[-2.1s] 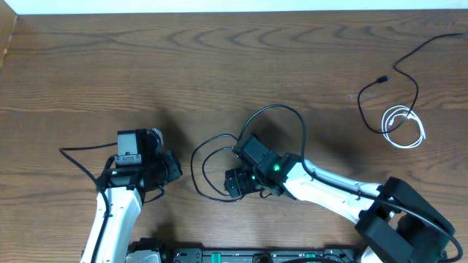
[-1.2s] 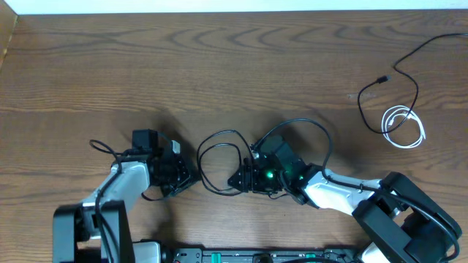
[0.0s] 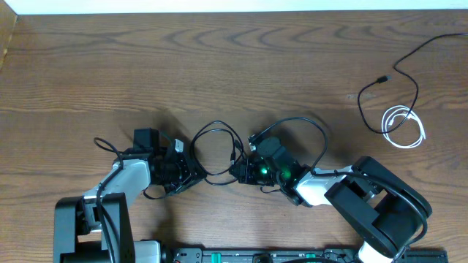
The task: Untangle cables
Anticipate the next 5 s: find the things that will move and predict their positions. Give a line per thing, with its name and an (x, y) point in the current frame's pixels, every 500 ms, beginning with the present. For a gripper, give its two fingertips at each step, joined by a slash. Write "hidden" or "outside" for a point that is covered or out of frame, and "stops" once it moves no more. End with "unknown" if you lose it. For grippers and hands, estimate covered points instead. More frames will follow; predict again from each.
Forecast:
short black USB cable: (218, 152) (217, 153) (208, 160) (206, 162) (204, 163) (204, 163) (201, 164) (193, 166) (188, 166) stops
robot's left gripper: (204, 177)/(207, 174) (197, 163)/(203, 156) (180, 165)/(200, 147) (175, 163)/(196, 147) (174, 163)/(196, 146) (174, 163)/(196, 146) (174, 163)/(196, 146) (155, 163)/(181, 147) (144, 166)/(172, 151) stops

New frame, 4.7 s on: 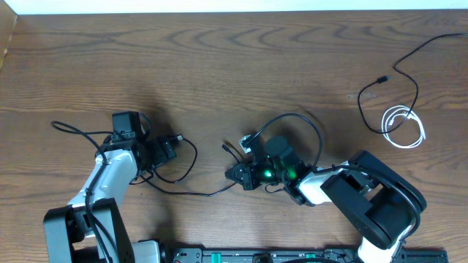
short black USB cable: (187, 166) (187, 166) (190, 165) (192, 164) (192, 164) (194, 163) (214, 148) (271, 117) (322, 111) (336, 110) (308, 123)
robot's left gripper: (143, 167)/(171, 151) (143, 167)/(171, 151) (148, 159)/(173, 141) (151, 155)/(171, 135) (139, 170)/(163, 147) stops
robot's right gripper: (226, 174)/(226, 174) (226, 174)/(226, 174) (226, 173)/(226, 173) (227, 173)/(227, 173) (227, 173)/(227, 173) (227, 170)/(227, 170) (253, 134)/(253, 134) (313, 76)/(313, 76) (396, 63)/(396, 63) (404, 67)/(404, 67) (335, 93)/(335, 93)

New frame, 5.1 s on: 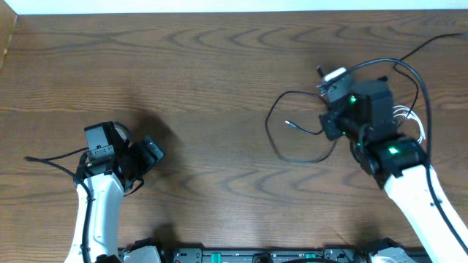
short black USB cable: (303, 126) (292, 130) (292, 131) (312, 125) (347, 113) (351, 106) stops
robot's right gripper: (326, 101)/(326, 101) (301, 125)/(306, 122) (277, 137)/(289, 127) (298, 116)/(298, 116) (385, 73)/(385, 73) (372, 75)/(414, 79) (331, 97)/(373, 91) (319, 109)/(358, 99) stops

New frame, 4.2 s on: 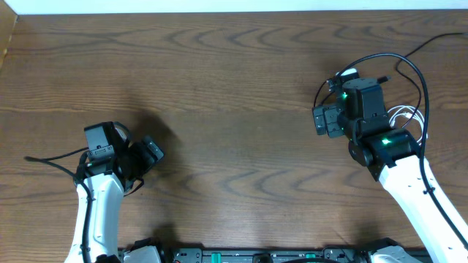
robot's left gripper: (138, 170)/(162, 148) (141, 174)/(164, 152) (129, 159)/(154, 138) (127, 158)/(153, 137) (136, 175)/(161, 154) (136, 176)/(161, 156) (112, 120)/(143, 108) (136, 123)/(170, 121) (141, 126)/(175, 128) (138, 135)/(174, 142) (146, 138)/(179, 144)

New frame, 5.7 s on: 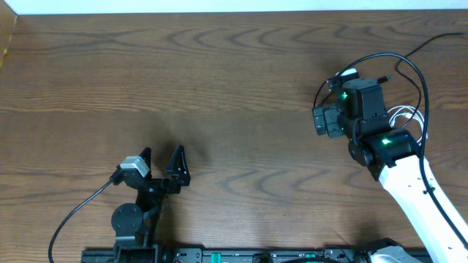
robot's left gripper: (153, 149)/(184, 149) (153, 149)/(184, 149) (146, 150)/(177, 147) (132, 151)/(167, 145) stops

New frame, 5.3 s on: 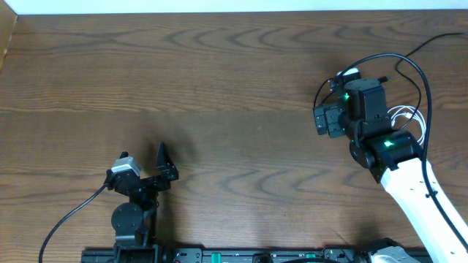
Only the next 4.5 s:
robot's right gripper: (319, 108)/(359, 99) (319, 108)/(359, 99) (319, 109)/(359, 99) (322, 111)/(362, 101) (350, 117)/(400, 108) (358, 129)/(410, 120) (357, 179)/(404, 169) (355, 182)/(400, 173) (354, 189)/(398, 184) (361, 182)/(407, 180)

